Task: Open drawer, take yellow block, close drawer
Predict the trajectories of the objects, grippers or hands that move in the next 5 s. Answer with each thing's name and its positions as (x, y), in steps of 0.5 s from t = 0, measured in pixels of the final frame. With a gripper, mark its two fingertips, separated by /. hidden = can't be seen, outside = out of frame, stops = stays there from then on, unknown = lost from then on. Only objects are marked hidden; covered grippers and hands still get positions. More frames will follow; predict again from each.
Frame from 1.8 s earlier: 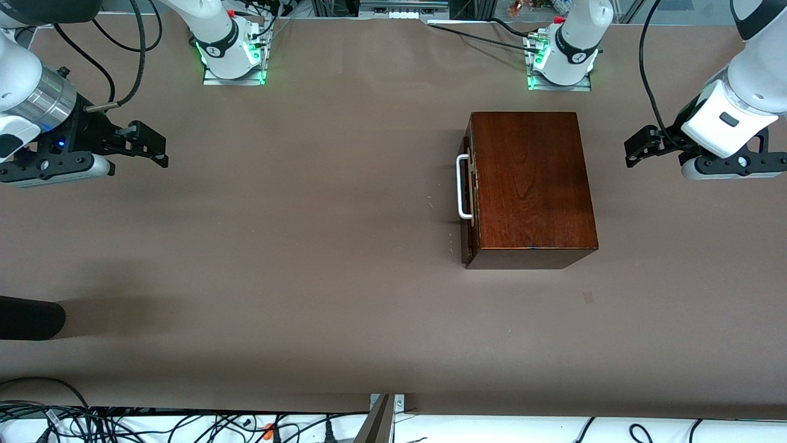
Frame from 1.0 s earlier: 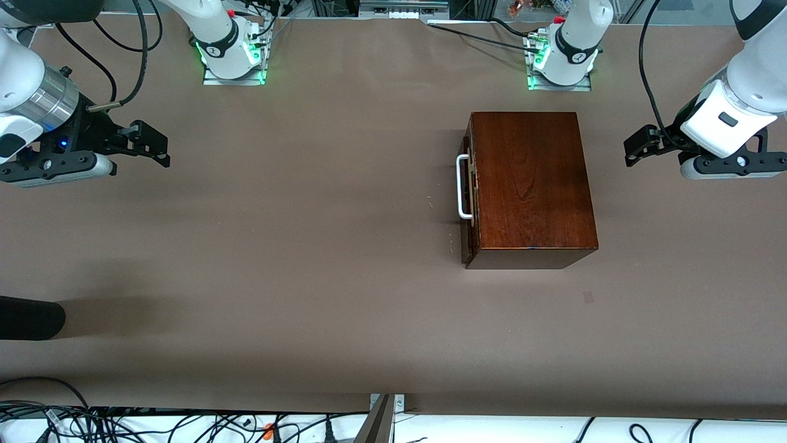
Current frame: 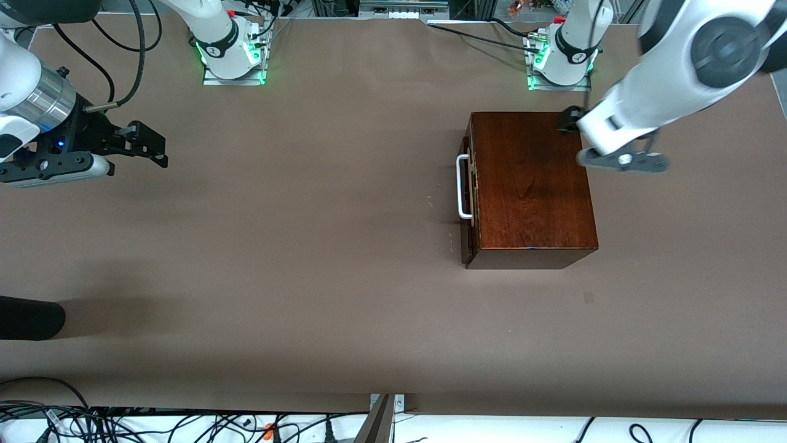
wooden drawer with white handle: (514, 188) (514, 188) (514, 188) (514, 188) (514, 188) (511, 188) (508, 188) (504, 188) (490, 188) (484, 188) (478, 188)
yellow block: hidden hidden hidden hidden hidden hidden hidden (478, 177) (465, 177) (459, 177) (455, 177)
robot's left gripper: (568, 130)/(614, 135) (499, 144)/(537, 161) (470, 152)/(508, 169) (426, 158)/(461, 165) (428, 165)/(461, 170) (429, 170)/(461, 175) (429, 173)/(461, 177) (419, 174)/(452, 177) (402, 176)/(435, 178) (391, 177)/(424, 179) (386, 176)/(420, 177)

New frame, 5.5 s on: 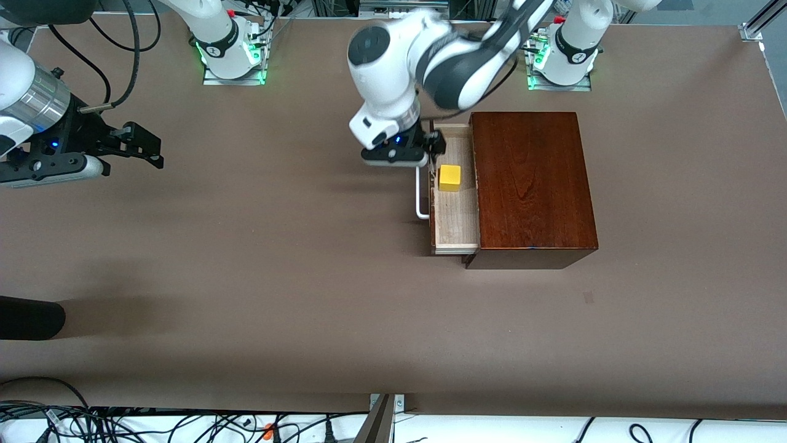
robot's left gripper: (397, 159)/(433, 160) (449, 155)/(495, 148) (552, 173)/(603, 173) (624, 165)/(675, 164) (638, 148)/(688, 149) stops
robot's right gripper: (111, 171)/(160, 165) (106, 172)/(157, 166) (193, 164)/(240, 148) (345, 157)/(372, 127) (402, 155)/(413, 122) (446, 172)/(451, 141) (447, 179)/(450, 148) (445, 187)/(448, 157) (445, 189)/(448, 164) (447, 187)/(449, 170) (449, 174)/(452, 156)

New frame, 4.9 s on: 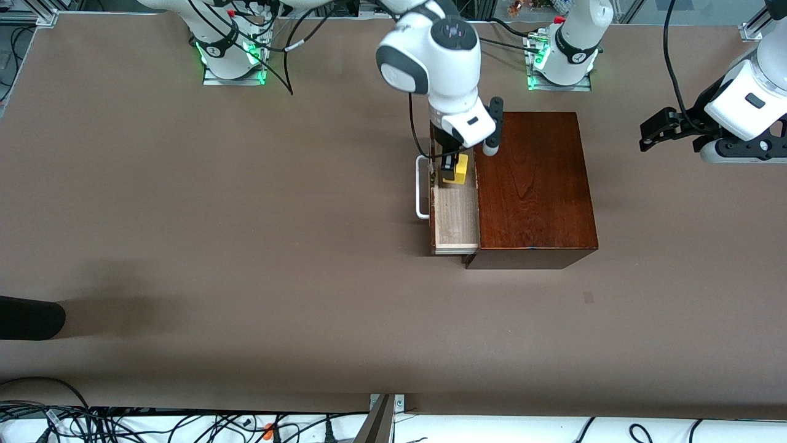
wooden drawer with white handle: (473, 188) (473, 188) (473, 188) (473, 188) (473, 188) (473, 188) (473, 188) (478, 188) (494, 188) (504, 188) (510, 188)
yellow block: (455, 169) (413, 179) (317, 221) (221, 245) (191, 245) (204, 243) stops
robot's left gripper: (643, 146)/(693, 146) (642, 145)/(691, 146) (611, 132)/(660, 137) (511, 125)/(548, 147) (422, 145)/(440, 179) (403, 165)/(407, 197) (407, 174)/(407, 204) (414, 179)/(413, 209) (435, 186)/(434, 218) (449, 192)/(448, 225) (454, 192)/(453, 225)
robot's right gripper: (450, 179)/(453, 161) (416, 181)/(425, 161) (295, 240)/(315, 220) (191, 244)/(214, 230) (174, 246)/(195, 239) (195, 243)/(214, 240) (200, 241)/(219, 241) (181, 243)/(215, 243) (125, 208)/(168, 204) (90, 160)/(138, 152) (91, 159)/(139, 152)

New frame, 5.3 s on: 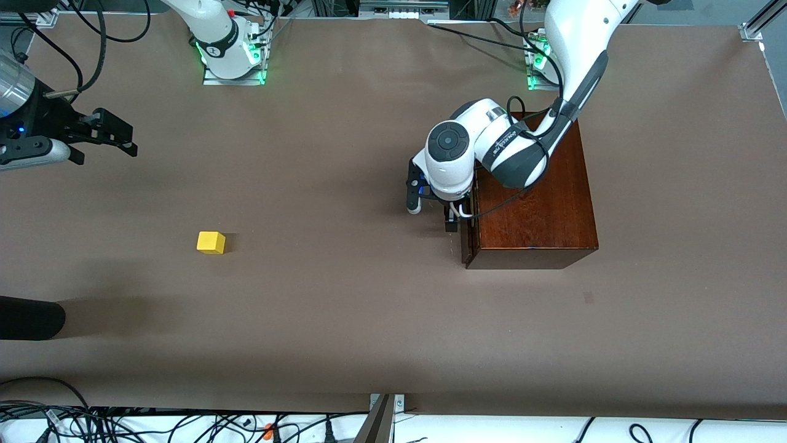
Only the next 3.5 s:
robot's left gripper: (453, 192)/(452, 224) (433, 168)/(443, 203) (520, 153)/(549, 187) (616, 159)/(660, 183) (660, 166)/(713, 169) (646, 165)/(696, 166) stops

